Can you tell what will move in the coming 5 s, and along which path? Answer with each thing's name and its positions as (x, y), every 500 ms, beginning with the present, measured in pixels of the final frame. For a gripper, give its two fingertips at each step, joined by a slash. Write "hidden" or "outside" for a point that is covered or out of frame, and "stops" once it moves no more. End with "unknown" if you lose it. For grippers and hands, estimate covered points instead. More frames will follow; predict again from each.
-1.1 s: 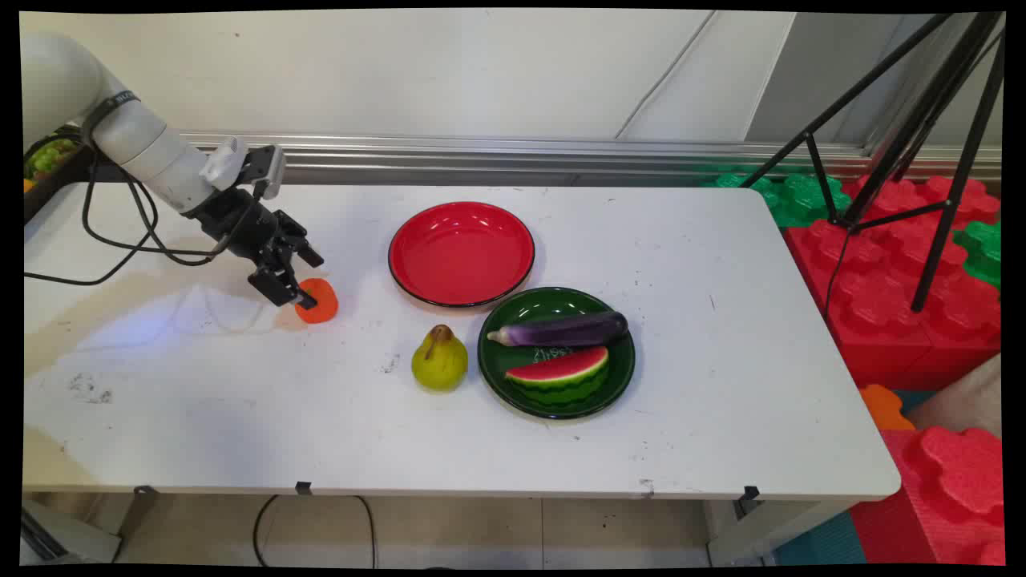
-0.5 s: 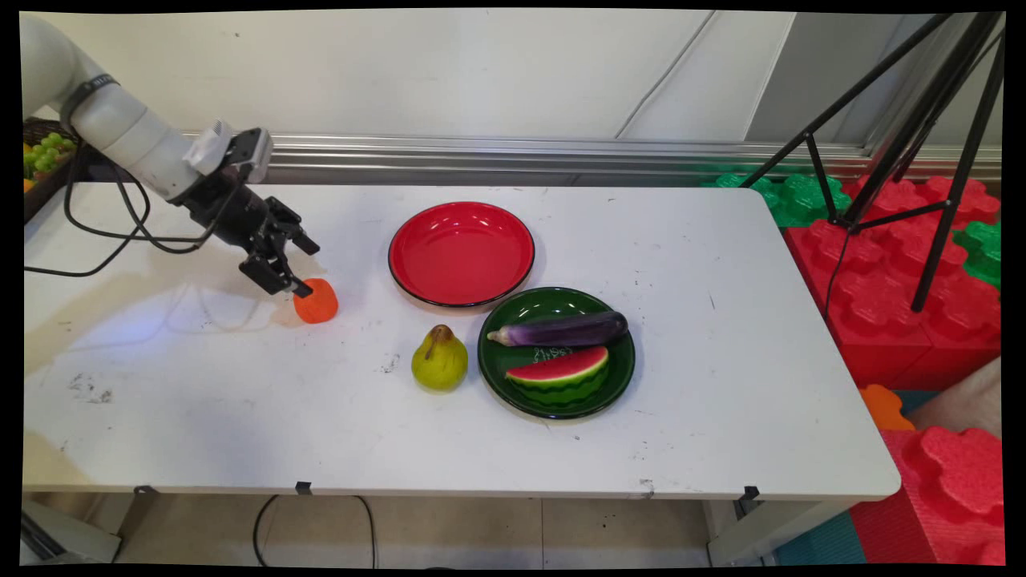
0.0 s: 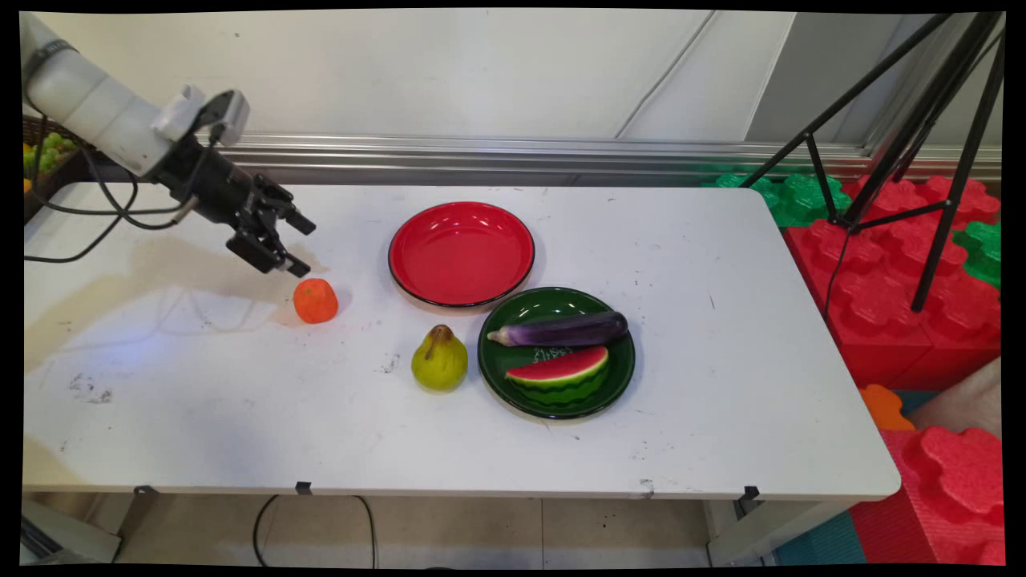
black two-finger gripper: (305, 272)/(311, 229) (289, 254)/(299, 209) (273, 236)/(287, 189) (307, 233)/(324, 179) (349, 232)/(369, 171) (410, 269)/(432, 209) (459, 302)/(483, 243) (494, 329)/(517, 274) (518, 347)/(539, 295) (528, 356)/(548, 306) (532, 358)/(551, 315)

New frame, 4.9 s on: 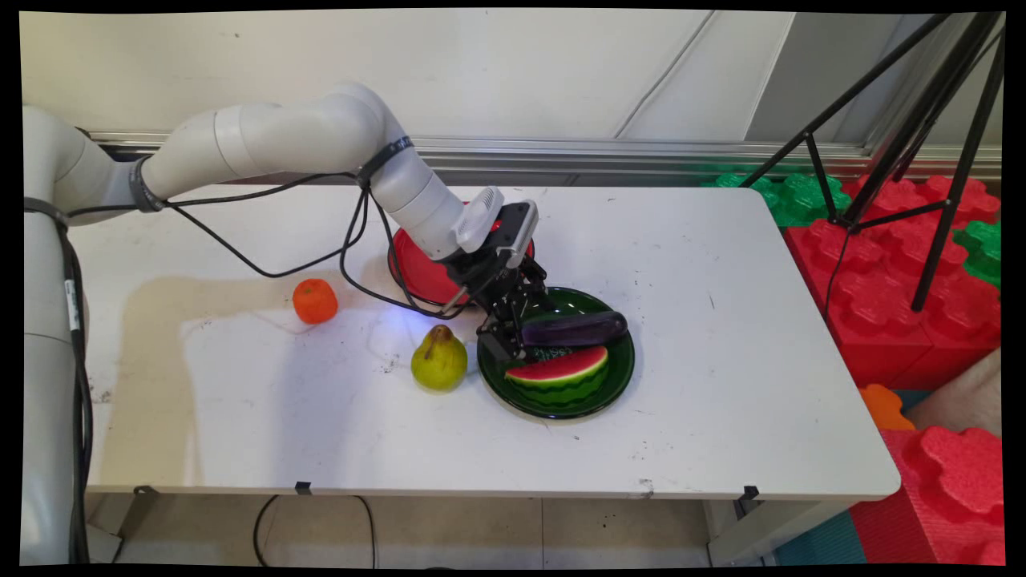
purple eggplant: (561, 330) (563, 341) (563, 336) (564, 331) (556, 304) (533, 278) (501, 263) (450, 276) (400, 288) (360, 304) (343, 327)
black two-finger gripper: (531, 361)/(551, 311) (535, 350)/(548, 326) (535, 345)/(547, 322) (534, 340)/(545, 318) (524, 315)/(535, 292) (501, 291)/(510, 268) (469, 277)/(477, 253) (417, 288)/(426, 264) (365, 299)/(375, 275) (325, 313)/(337, 290) (310, 335)/(323, 313)

